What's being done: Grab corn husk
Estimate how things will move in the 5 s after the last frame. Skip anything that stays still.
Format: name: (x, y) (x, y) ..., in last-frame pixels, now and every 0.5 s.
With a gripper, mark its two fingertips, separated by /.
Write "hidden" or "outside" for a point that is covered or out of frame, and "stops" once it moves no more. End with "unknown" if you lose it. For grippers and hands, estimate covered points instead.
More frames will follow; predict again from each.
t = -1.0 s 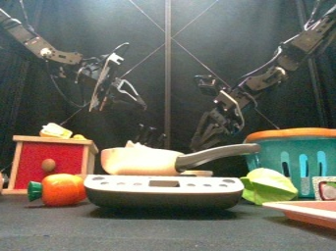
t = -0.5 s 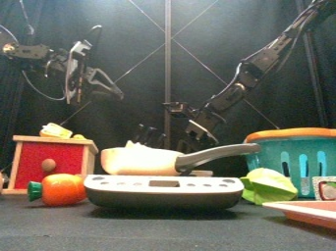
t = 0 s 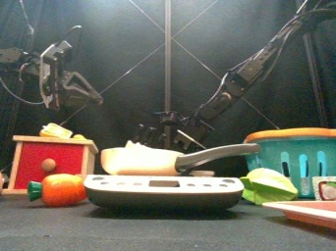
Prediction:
right gripper: (164, 176)/(165, 171) (161, 179)/(163, 173) (159, 179)/(161, 174) (159, 178)/(160, 175) (158, 177)/(159, 175) (160, 177)/(161, 175) (164, 176)/(165, 173) (169, 171)/(171, 168) (175, 172)/(176, 168) (180, 177)/(180, 172) (186, 181)/(185, 176)

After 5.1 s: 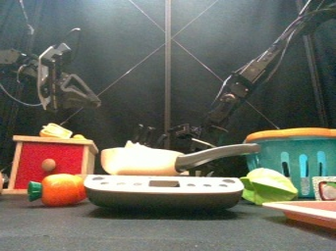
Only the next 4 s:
right gripper: (187, 182)/(186, 177) (187, 180)/(186, 174) (187, 177)/(186, 172) (187, 174)/(186, 169) (183, 179)/(183, 173) (179, 182)/(180, 178) (181, 179)/(182, 176) (183, 176)/(184, 174) (184, 176)/(185, 173)

